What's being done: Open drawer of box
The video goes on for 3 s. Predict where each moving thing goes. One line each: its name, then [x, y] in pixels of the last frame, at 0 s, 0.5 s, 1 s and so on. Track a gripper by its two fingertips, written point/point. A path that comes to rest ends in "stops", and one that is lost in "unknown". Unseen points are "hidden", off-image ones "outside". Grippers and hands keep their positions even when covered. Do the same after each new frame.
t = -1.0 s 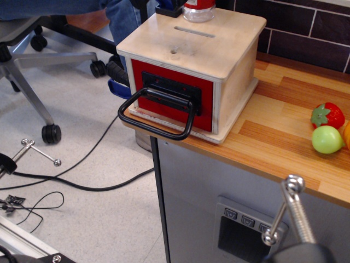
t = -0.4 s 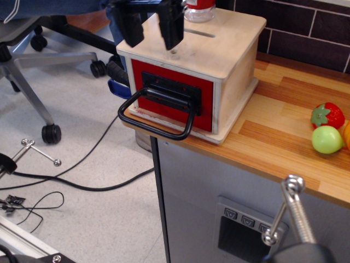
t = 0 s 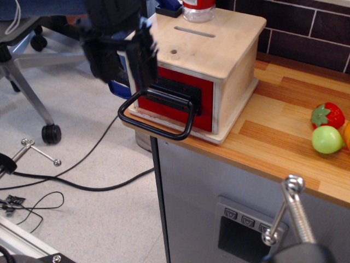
red-front wooden drawer: [185, 83] [185, 83] [185, 83] [176, 93] [166, 102] [163, 106] [155, 116]
blue bowl: hidden hidden hidden hidden [183, 88] [180, 91] [172, 100]
black robot gripper: [108, 81]/[147, 86] [118, 101]/[153, 113] [135, 100]/[169, 112] [126, 122]/[162, 136] [118, 144]/[155, 159] [114, 150]/[152, 165] [106, 166]/[141, 181]

